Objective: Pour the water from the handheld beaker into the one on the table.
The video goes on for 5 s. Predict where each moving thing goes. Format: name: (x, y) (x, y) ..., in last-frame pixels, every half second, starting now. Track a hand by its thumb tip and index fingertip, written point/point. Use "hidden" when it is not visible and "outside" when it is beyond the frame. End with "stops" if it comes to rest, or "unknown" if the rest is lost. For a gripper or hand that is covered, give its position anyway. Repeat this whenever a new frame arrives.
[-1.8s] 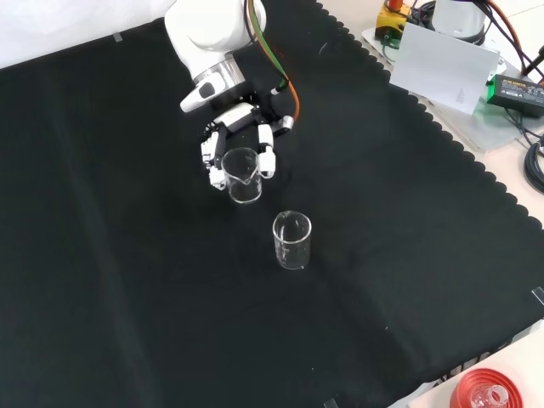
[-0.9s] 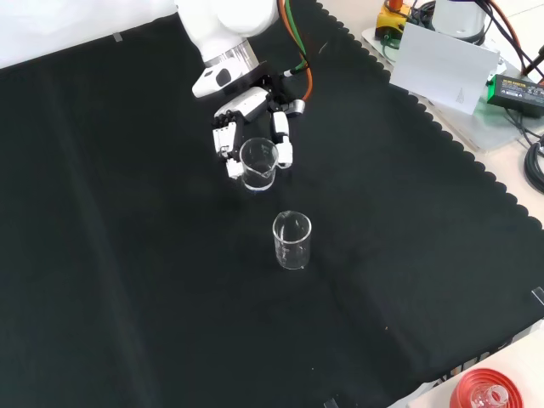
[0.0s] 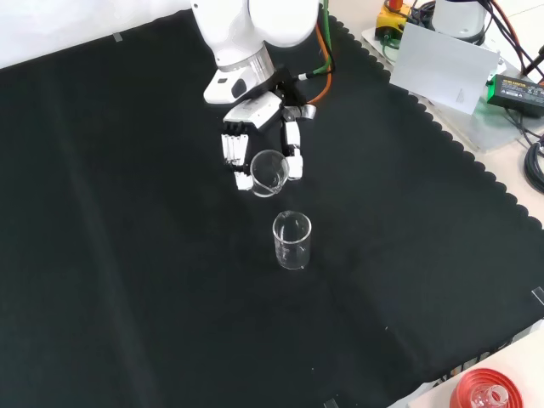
clear glass beaker: (269, 173) (273, 180) (272, 183) (273, 186) (274, 188) (276, 188) (278, 188) (280, 189) (282, 190) stops
white five-fingered robot hand: (295, 175)/(246, 186) (298, 183)/(249, 196) (297, 185)/(246, 198) (297, 188)/(247, 202) (298, 190)/(249, 206) (300, 190)/(251, 207) (302, 190)/(254, 208) (304, 191)/(256, 209) (305, 191)/(258, 210) stops

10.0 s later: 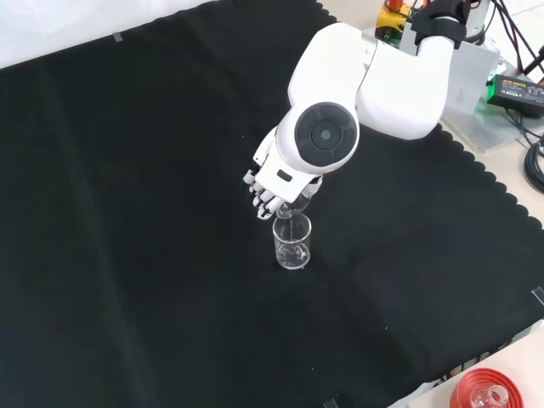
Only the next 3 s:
clear glass beaker: (289, 191) (290, 192) (290, 193) (289, 189) (288, 186) (286, 183) (280, 183)
white five-fingered robot hand: (309, 192)/(264, 217) (310, 193)/(265, 218) (311, 194)/(265, 218) (311, 190)/(264, 214) (310, 186)/(262, 209) (308, 183)/(260, 205) (303, 183)/(254, 203)

